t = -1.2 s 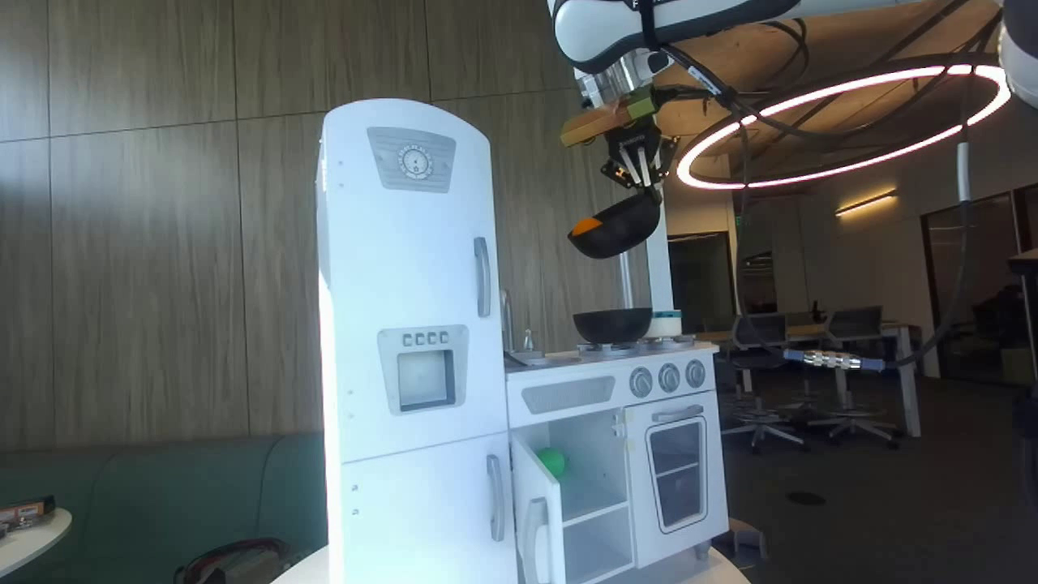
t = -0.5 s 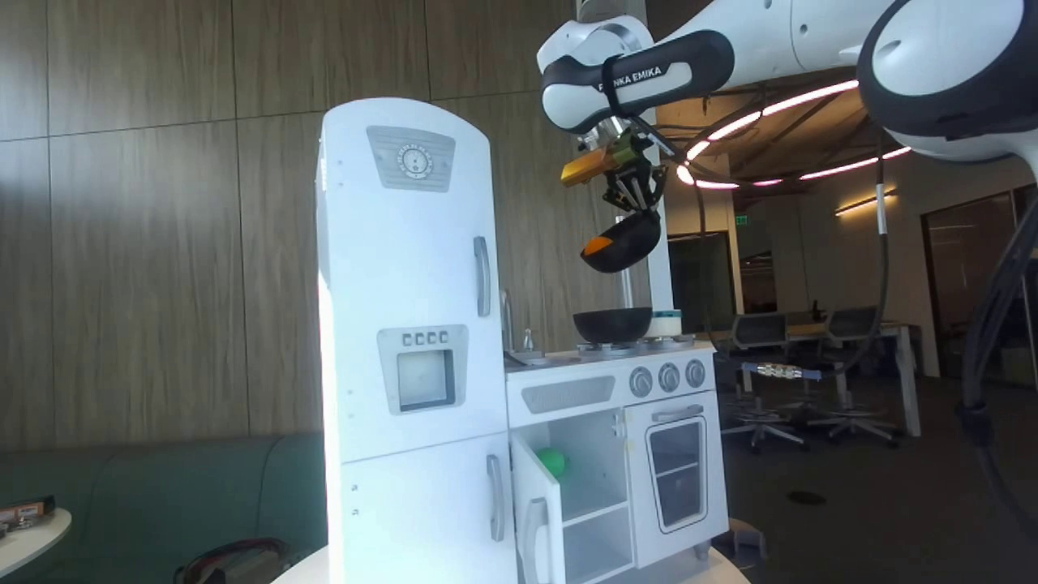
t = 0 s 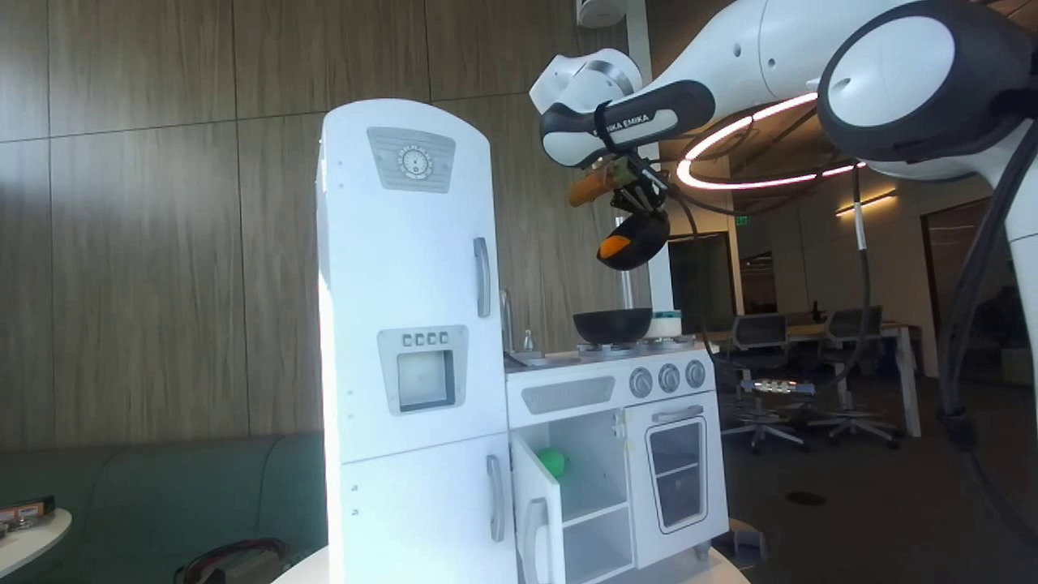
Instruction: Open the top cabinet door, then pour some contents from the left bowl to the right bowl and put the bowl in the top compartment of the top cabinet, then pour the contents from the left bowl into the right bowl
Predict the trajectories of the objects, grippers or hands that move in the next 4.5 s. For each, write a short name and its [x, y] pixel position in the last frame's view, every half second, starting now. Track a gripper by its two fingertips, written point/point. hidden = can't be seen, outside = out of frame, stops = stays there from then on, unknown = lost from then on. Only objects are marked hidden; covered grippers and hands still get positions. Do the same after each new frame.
black bowl: [634, 240] [627, 237] [623, 242] [619, 247] [618, 251] [618, 254] [614, 263] [620, 255] [624, 248] [628, 242]
orange toy fruit: [616, 250] [609, 248] [606, 255] [604, 263] [604, 269] [605, 273] [596, 281] [603, 272] [601, 287] [597, 309]
gripper: [666, 217]/[664, 218] [656, 215]/[655, 215] [645, 207]/[644, 208] [643, 219]/[642, 220] [641, 221]/[640, 222] [642, 221]/[640, 222] [637, 234]/[636, 235] [640, 224]/[639, 225] [637, 195]/[637, 197] [638, 197]/[638, 199]

